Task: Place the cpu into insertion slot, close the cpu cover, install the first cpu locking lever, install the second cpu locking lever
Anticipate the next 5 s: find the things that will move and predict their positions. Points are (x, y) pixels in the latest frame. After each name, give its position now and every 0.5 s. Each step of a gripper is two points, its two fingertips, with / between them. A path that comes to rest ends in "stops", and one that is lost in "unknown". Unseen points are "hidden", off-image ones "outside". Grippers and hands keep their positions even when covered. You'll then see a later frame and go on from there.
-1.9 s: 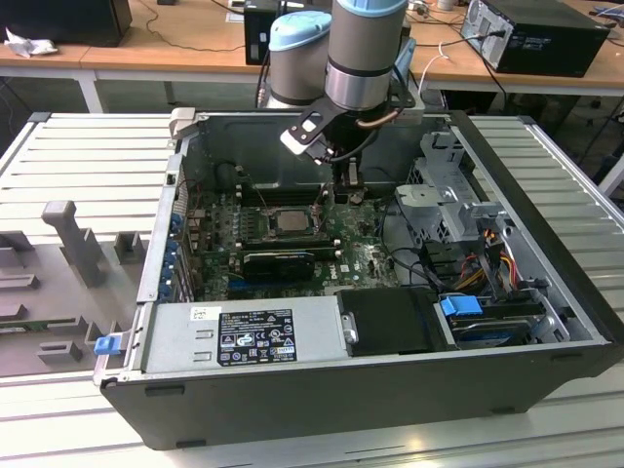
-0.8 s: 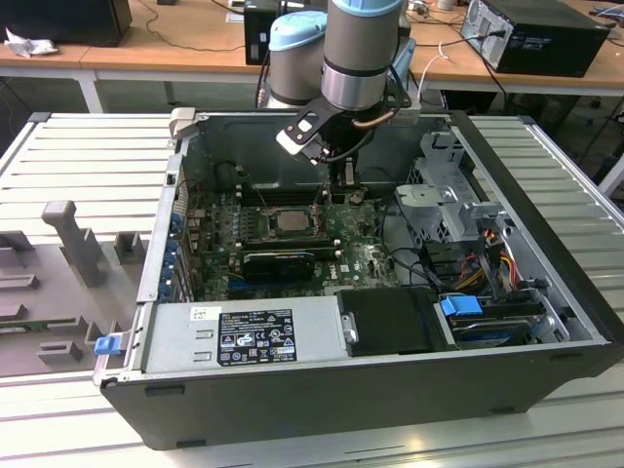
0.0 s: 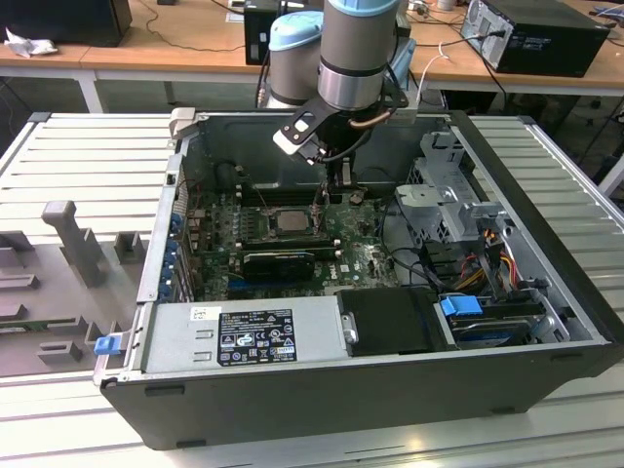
metal cpu cover: (318, 208) (317, 208) (317, 208) (316, 207) (316, 207) (315, 207) (314, 207) (310, 209) (303, 214) (297, 218) (293, 220)
gripper: (333, 203)/(333, 203) (332, 203)/(332, 203) (331, 203)/(331, 203) (331, 203)/(330, 203) (329, 203)/(329, 203) (328, 203)/(327, 203) (326, 203)/(326, 203) (324, 203)/(324, 203) (323, 203)/(323, 203) stops

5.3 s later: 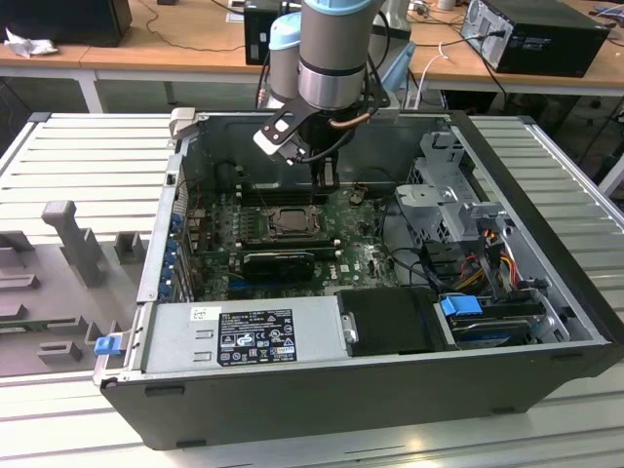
metal cpu locking lever: (313, 211) (312, 211) (310, 211) (307, 212) (305, 213) (303, 214) (300, 215) stops
gripper: (318, 203)/(318, 203) (316, 204)/(316, 203) (313, 204)/(313, 203) (307, 204)/(307, 204) (302, 205)/(302, 205) (296, 206)/(296, 206) (293, 206)/(293, 206) stops

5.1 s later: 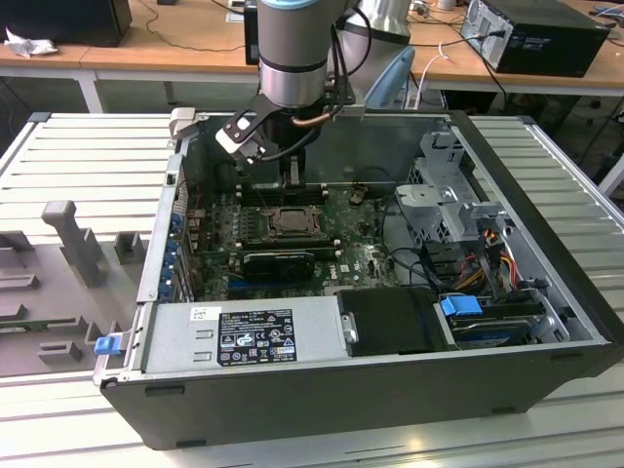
gripper: (290, 204)/(290, 203) (291, 198)/(291, 198) (291, 193)/(291, 192) (291, 189)/(291, 189) (291, 185)/(291, 185) stops

